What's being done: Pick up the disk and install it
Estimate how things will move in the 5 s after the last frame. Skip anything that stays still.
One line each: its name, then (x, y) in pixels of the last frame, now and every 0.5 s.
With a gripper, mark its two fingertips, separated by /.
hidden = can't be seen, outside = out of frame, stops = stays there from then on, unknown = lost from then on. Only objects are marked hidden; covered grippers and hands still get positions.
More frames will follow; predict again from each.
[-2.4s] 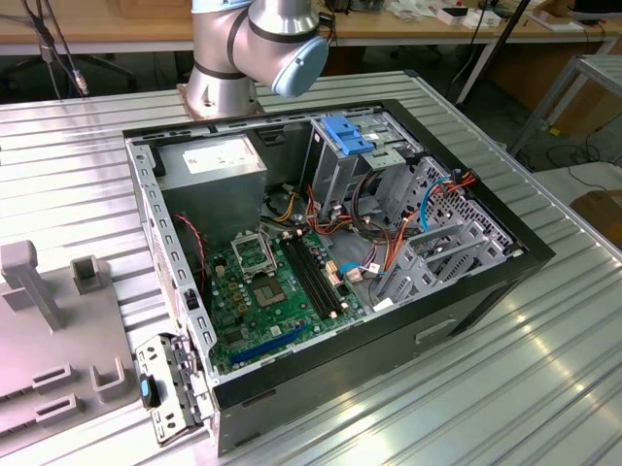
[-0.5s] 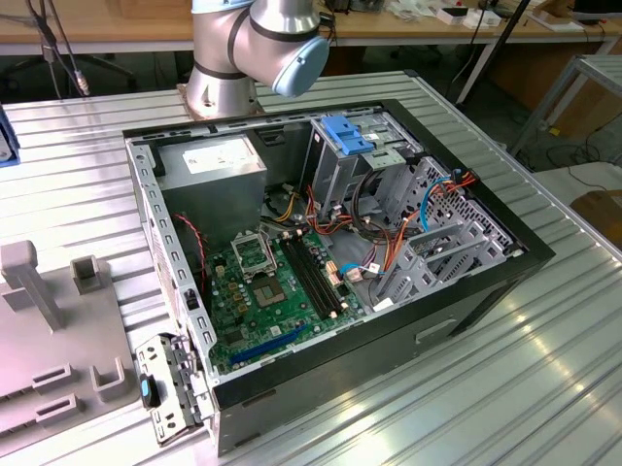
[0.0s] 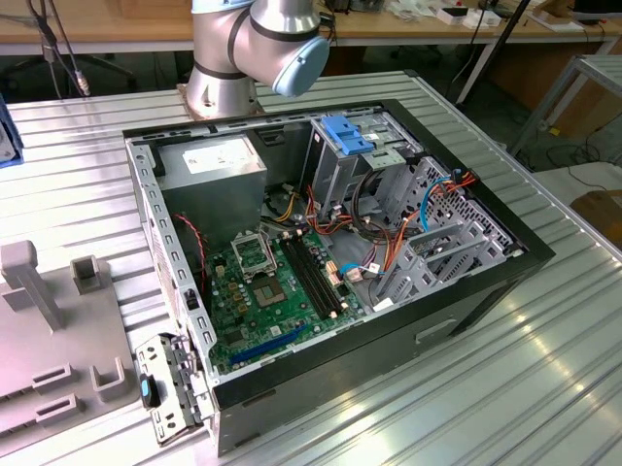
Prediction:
hard disk in blue caddy: (8, 137) (9, 133) (11, 128) (13, 122) (15, 117) (17, 111) (19, 106) (21, 100) (25, 94) (29, 89) (33, 86)

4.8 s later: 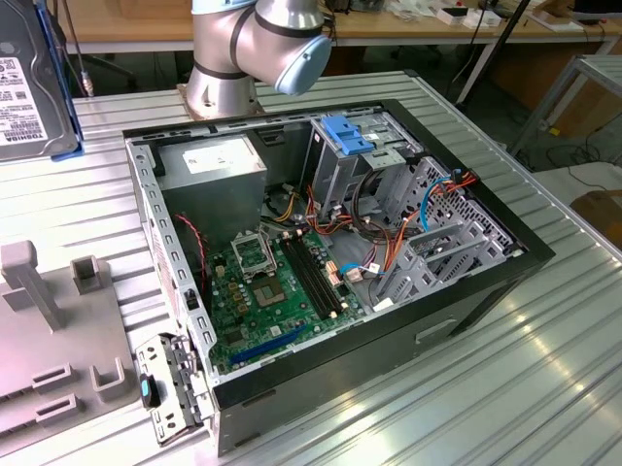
hard disk in blue caddy: (31, 86) (35, 84) (39, 82) (43, 81) (51, 79) (62, 75) (71, 73) (77, 72) (82, 71) (89, 70) (96, 69)
gripper: outside outside outside outside outside outside (13, 25)/(16, 42) (22, 25)/(24, 42) (31, 25)/(34, 41) (40, 25)/(43, 41) (49, 24)/(53, 41)

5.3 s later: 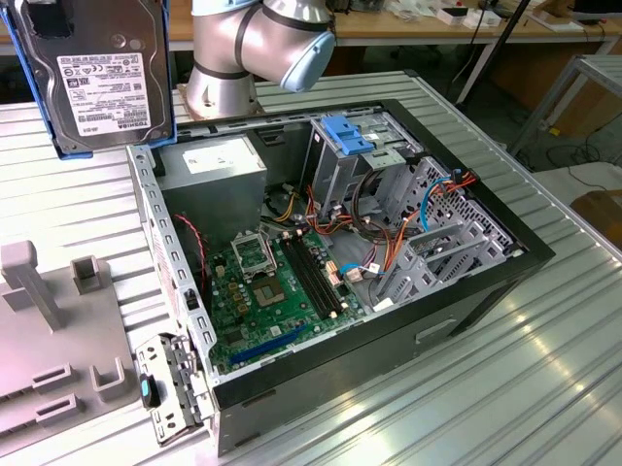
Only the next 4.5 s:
hard disk in blue caddy: (100, 69) (110, 69) (122, 68) (133, 67) (145, 67) (161, 66) (183, 66) (207, 66) (231, 66) (255, 66)
gripper: (55, 24)/(59, 40) (68, 24)/(72, 40) (80, 24)/(86, 39) (93, 24)/(99, 39) (107, 23)/(114, 38) (125, 23)/(133, 38) (141, 24)/(149, 38) (158, 27)/(167, 42) (194, 29)/(204, 43) (230, 31)/(241, 44)

